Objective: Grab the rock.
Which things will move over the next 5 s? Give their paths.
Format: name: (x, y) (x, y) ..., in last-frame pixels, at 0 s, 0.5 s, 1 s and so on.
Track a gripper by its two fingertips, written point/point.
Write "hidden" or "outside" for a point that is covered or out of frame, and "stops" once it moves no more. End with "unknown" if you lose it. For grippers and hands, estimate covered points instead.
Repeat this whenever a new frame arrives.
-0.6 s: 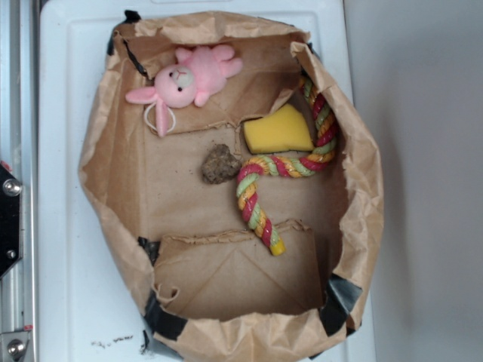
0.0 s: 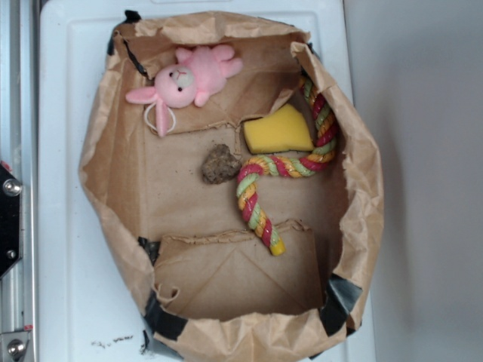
black robot gripper: outside outside outside (198, 216)/(185, 140) (200, 213)/(188, 138) (202, 209)/(191, 136) (207, 206)/(197, 134) (217, 204)/(206, 135) (226, 202)/(214, 136) (234, 200)/(225, 140) (231, 192)/(222, 150)

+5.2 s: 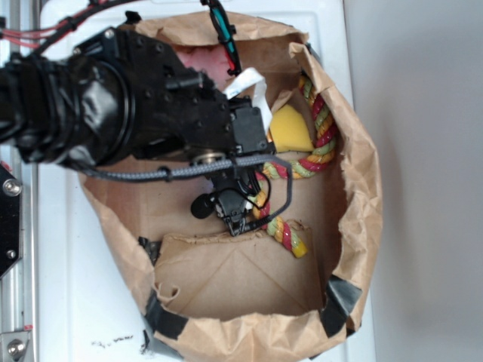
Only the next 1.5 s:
brown rock: hidden (206, 168) (226, 165) (247, 176)
black robot gripper: (228, 189)/(220, 154) (215, 187)/(208, 151) (234, 186)/(226, 147) (257, 199)/(247, 155)

